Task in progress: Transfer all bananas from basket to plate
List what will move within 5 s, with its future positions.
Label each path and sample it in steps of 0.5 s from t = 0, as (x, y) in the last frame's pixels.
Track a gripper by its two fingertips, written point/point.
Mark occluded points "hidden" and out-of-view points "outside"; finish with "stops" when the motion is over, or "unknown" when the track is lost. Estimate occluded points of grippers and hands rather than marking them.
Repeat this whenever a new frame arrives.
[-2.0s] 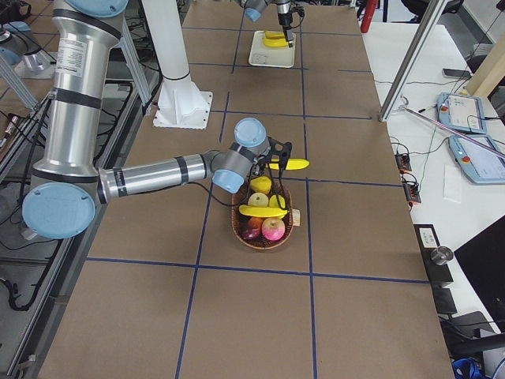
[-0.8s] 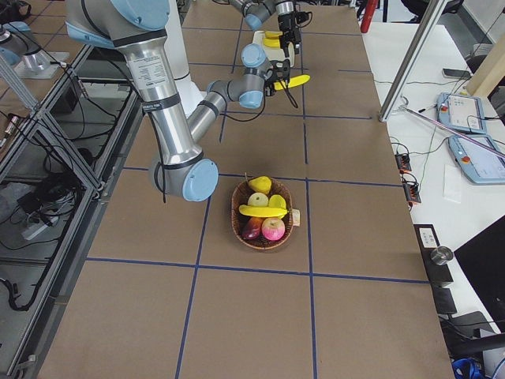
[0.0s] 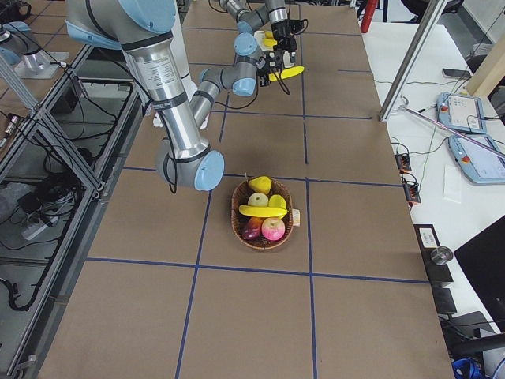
yellow banana: (286, 73) (285, 73) (284, 73) (283, 73) (286, 69) (285, 57) (281, 43) (279, 47) stops
robot's left gripper: (283, 68)/(293, 64) (282, 76)/(292, 72) (285, 77)/(290, 75) (286, 77)/(290, 76) (290, 73)/(293, 74) (291, 52)/(293, 54) (284, 43)/(285, 46) (282, 42)/(285, 47) (283, 39)/(286, 47) (286, 38)/(289, 44) (286, 52)/(289, 57)
robot's right gripper: (269, 74)/(269, 82) (268, 74)/(268, 82) (268, 73)/(268, 81) (266, 63)/(266, 83) (265, 61)/(265, 80) (266, 63)/(266, 83) (266, 65)/(266, 84) (267, 65)/(267, 85) (268, 70)/(268, 89) (267, 104)/(267, 123) (262, 144)/(264, 164)

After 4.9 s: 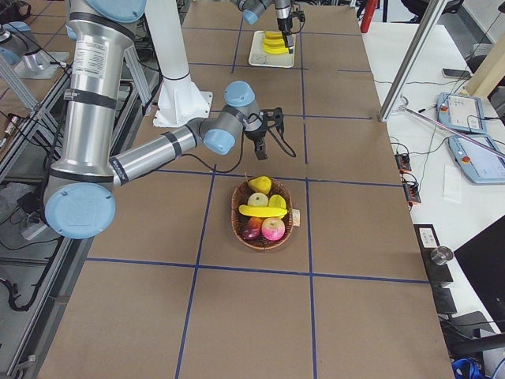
yellow banana: (263, 211) (263, 211) (263, 211) (263, 211) (262, 210) (262, 209) (272, 186) (282, 161) (290, 137) (286, 113) (283, 89)
robot's left gripper: (286, 47)/(290, 53) (283, 58)/(287, 63) (282, 59)/(287, 65) (283, 61)/(287, 66) (283, 61)/(287, 66) (283, 61)/(287, 67) (283, 61)/(287, 67) (284, 62)/(288, 67) (286, 63)/(292, 66) (286, 63)/(293, 61) (281, 70)/(287, 68)
robot's right gripper: (263, 136)/(265, 157) (256, 169)/(258, 191) (249, 195)/(251, 217) (254, 200)/(256, 221) (258, 199)/(259, 220) (257, 205)/(257, 215) (257, 197)/(257, 208) (269, 167)/(271, 178) (283, 127)/(285, 137) (280, 97)/(282, 105) (274, 81)/(276, 89)

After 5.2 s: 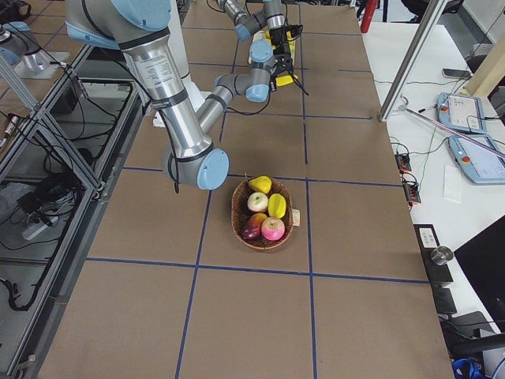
yellow banana: (282, 81) (279, 77) (279, 77) (280, 76) (281, 76) (283, 75) (284, 66) (285, 53) (283, 52) (279, 55) (275, 57)
robot's left gripper: (281, 72)/(288, 69) (283, 75)/(290, 72) (279, 78)/(285, 76) (279, 81)/(283, 79) (281, 81)/(283, 80) (284, 79)/(286, 78) (294, 70)/(297, 70) (292, 55)/(295, 56) (283, 49)/(285, 51) (279, 54)/(280, 56) (278, 52)/(282, 57)
robot's right gripper: (272, 79)/(274, 87) (269, 75)/(271, 83) (268, 75)/(270, 83) (268, 75)/(270, 83) (268, 73)/(270, 85) (266, 67)/(270, 86) (263, 67)/(266, 85) (272, 74)/(275, 93) (278, 78)/(281, 97) stops

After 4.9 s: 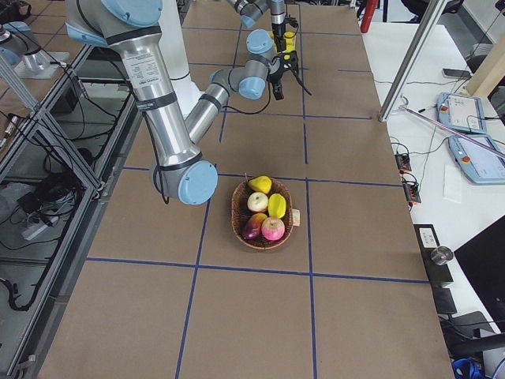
robot's left gripper: (278, 53)/(282, 57) (281, 48)/(286, 53) (293, 30)/(295, 36) (297, 10)/(296, 18) outside/(291, 2) outside/(285, 2) outside stops
robot's right gripper: (279, 78)/(281, 97) (284, 82)/(285, 101) (296, 103)/(299, 120) (311, 143)/(318, 162) (309, 184)/(318, 209) (304, 207)/(311, 233) (303, 214)/(309, 239) (302, 215)/(307, 242) (301, 227)/(302, 256) (292, 237)/(292, 266) (287, 240)/(286, 269)

